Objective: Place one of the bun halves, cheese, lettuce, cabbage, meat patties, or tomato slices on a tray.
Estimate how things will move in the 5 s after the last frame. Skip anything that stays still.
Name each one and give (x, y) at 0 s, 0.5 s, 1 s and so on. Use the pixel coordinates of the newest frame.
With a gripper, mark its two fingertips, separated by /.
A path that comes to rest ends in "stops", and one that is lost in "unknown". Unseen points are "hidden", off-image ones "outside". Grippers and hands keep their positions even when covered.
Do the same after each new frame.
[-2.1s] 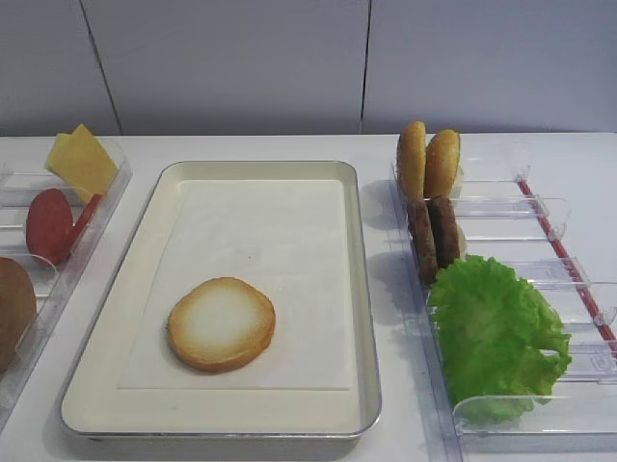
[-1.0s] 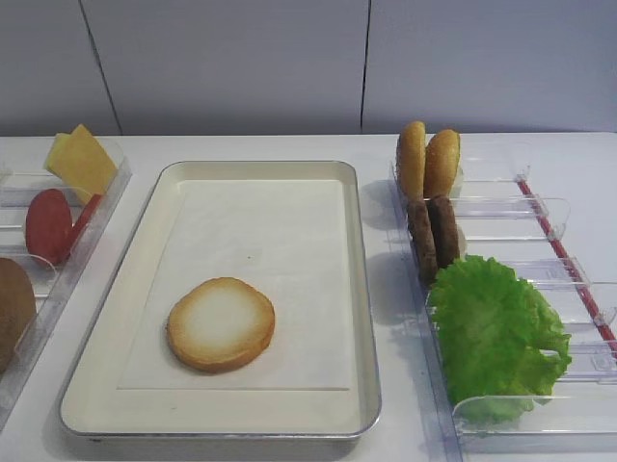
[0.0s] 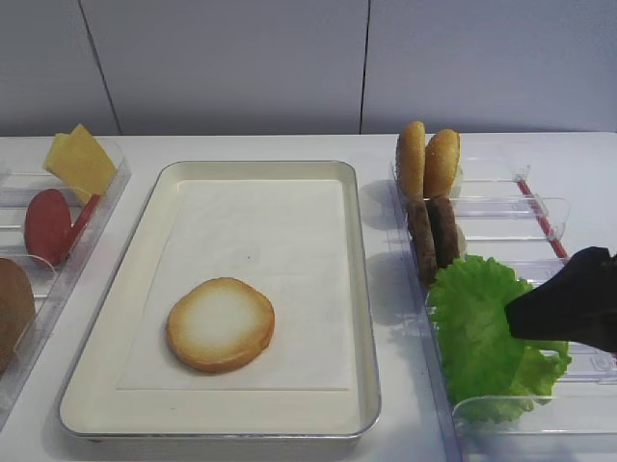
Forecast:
round green lettuce leaf: (486, 331) (486, 331) (486, 330) (487, 320) (488, 296) (472, 254) (333, 245) (174, 259) (158, 282) (171, 303) (181, 320)
robot's right gripper: (523, 319)/(570, 320) (508, 317)/(549, 318) (480, 322)/(515, 323) (486, 306)/(499, 307) (497, 282)/(502, 282) (477, 231)/(481, 232) (317, 207)/(322, 208) (159, 224)/(165, 225) (155, 256)/(160, 257) (164, 279)/(169, 280) (205, 295)/(210, 296)

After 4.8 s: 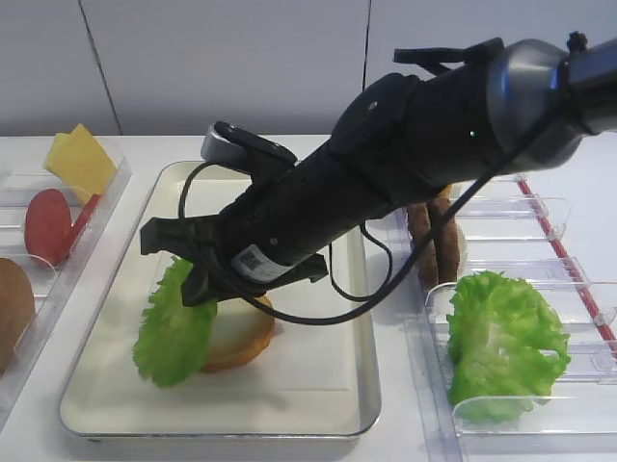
round green lettuce leaf: (176, 320) (187, 319) (201, 320) (212, 320) stops
robot's right gripper: (185, 294)/(191, 294) (208, 292)/(214, 292) (223, 295)/(228, 295) (199, 295)/(259, 291) (230, 268)/(289, 262) (338, 156)/(394, 152) (603, 7)/outside outside stops

